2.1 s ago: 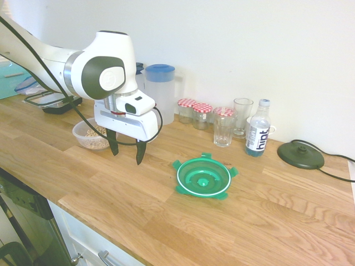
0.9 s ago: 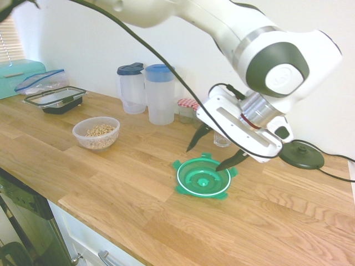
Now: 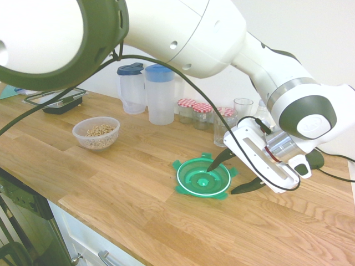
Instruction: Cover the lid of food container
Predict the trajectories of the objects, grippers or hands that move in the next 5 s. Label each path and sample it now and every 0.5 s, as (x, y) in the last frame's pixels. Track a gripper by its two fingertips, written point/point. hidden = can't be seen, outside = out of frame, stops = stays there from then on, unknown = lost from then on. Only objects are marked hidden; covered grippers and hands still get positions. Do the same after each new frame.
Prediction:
green plastic lid: (204, 177) (203, 177) (200, 176) (193, 175) (190, 174) (189, 167) (185, 140) (145, 101) (136, 98) (114, 97) (105, 101)
gripper: (233, 192)/(212, 172) (224, 189)/(205, 169) (216, 189)/(199, 169) (209, 188)/(199, 177) (204, 188)/(201, 184) (206, 187)/(206, 187) (209, 145)/(209, 145) (160, 92)/(160, 92) (143, 82)/(143, 82) (113, 77)/(113, 77) (96, 86)/(96, 86)

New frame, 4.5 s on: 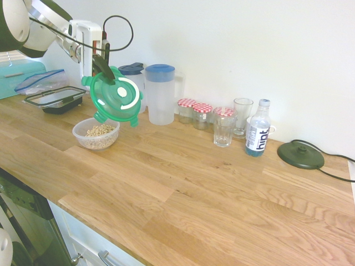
green plastic lid: (114, 97) (105, 101) (96, 105) (100, 112) (102, 116) (100, 116) (97, 116) (94, 116) (93, 119) (92, 124) (92, 125)
gripper: (113, 75)/(113, 75) (97, 86)/(97, 86) (91, 88)/(91, 88) (94, 96)/(94, 96) (96, 100)/(96, 100) (94, 100)/(94, 100) (90, 98)/(90, 98) (87, 101)/(87, 101) (82, 104)/(82, 107) (67, 104)/(65, 113) (70, 92)/(59, 105)

